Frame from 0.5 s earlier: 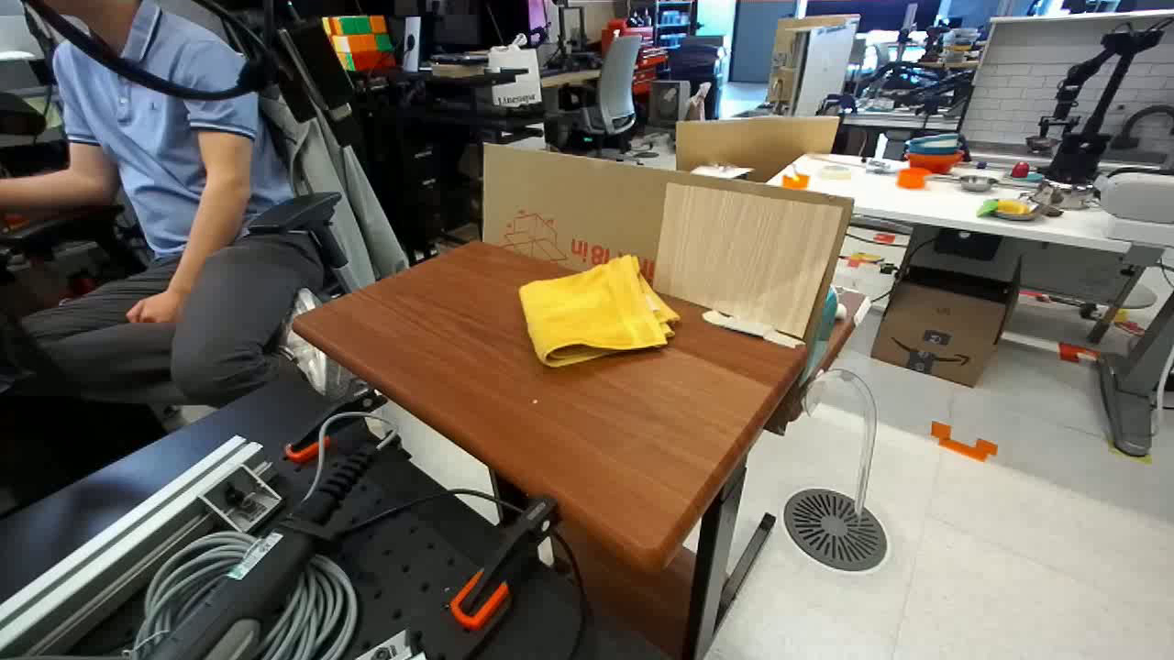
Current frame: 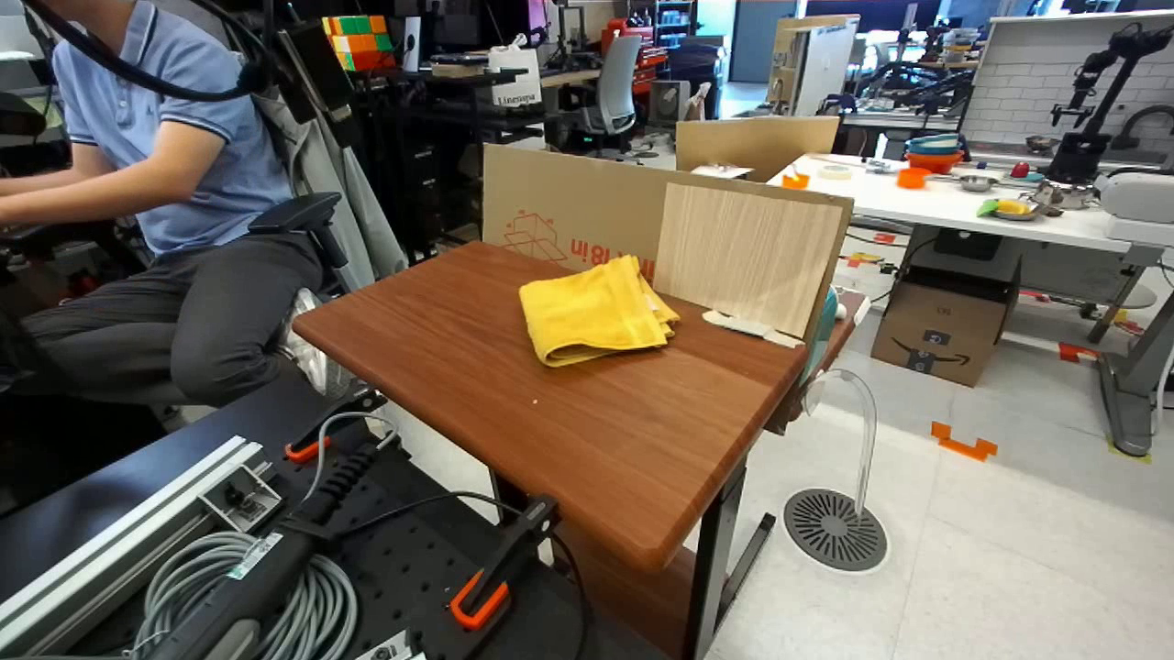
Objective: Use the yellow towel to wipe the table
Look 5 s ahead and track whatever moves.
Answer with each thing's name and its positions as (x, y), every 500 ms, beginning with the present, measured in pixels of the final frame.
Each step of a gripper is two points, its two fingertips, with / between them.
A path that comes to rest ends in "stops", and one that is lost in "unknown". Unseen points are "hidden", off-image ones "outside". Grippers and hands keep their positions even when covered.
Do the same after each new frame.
yellow towel: (594, 312) (594, 312) (594, 312) (594, 312) (594, 312) (594, 312) (604, 321) (619, 335) (608, 357) (599, 385) (616, 409)
gripper: (350, 139)/(310, 118) (377, 117)/(336, 94) (473, 179)/(443, 153) (496, 222)/(475, 195) (506, 238)/(486, 212) (556, 296)/(541, 269) (567, 335)/(558, 306) (581, 365)/(577, 329) (568, 398)/(568, 354) (551, 427)/(555, 379) (567, 453)/(580, 400)

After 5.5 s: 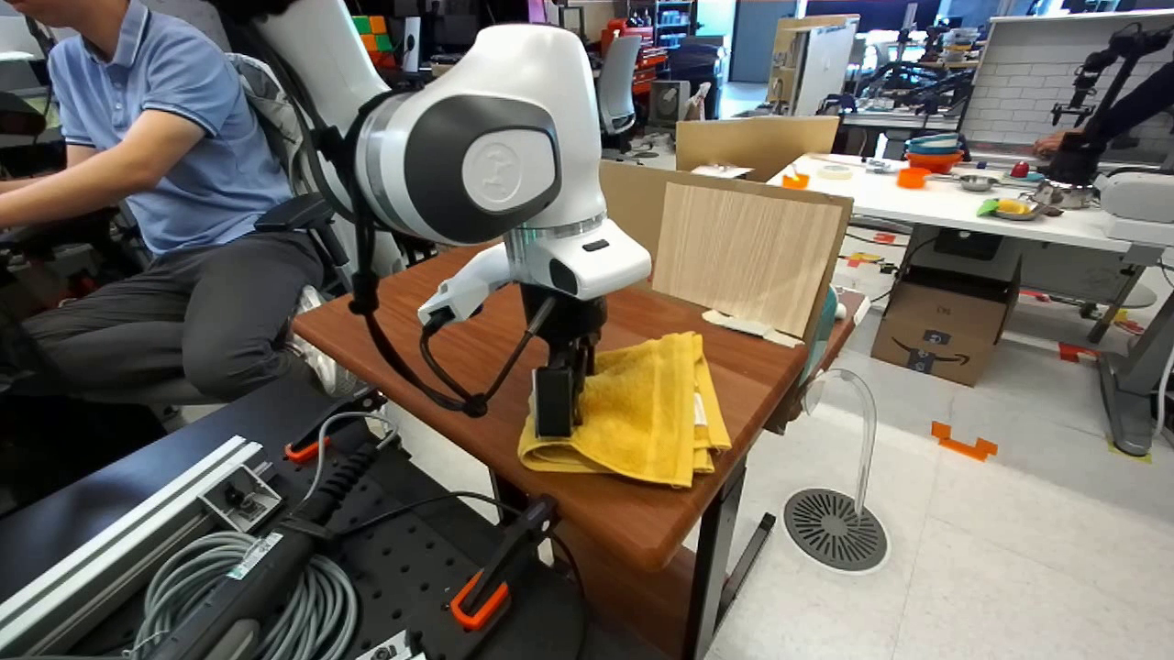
yellow towel: (624, 414) (565, 348) (490, 310) (452, 297) (493, 305) (577, 328) (590, 341) (566, 349) (528, 340) (517, 327) (519, 325)
gripper: (572, 445)/(586, 393) (531, 379)/(534, 340) (458, 347)/(450, 315) (420, 334)/(403, 308) (454, 330)/(438, 305) (551, 352)/(538, 320) (574, 393)/(571, 351) (548, 410)/(550, 365) (487, 376)/(483, 337) (496, 316)/(484, 278) (519, 259)/(501, 221)

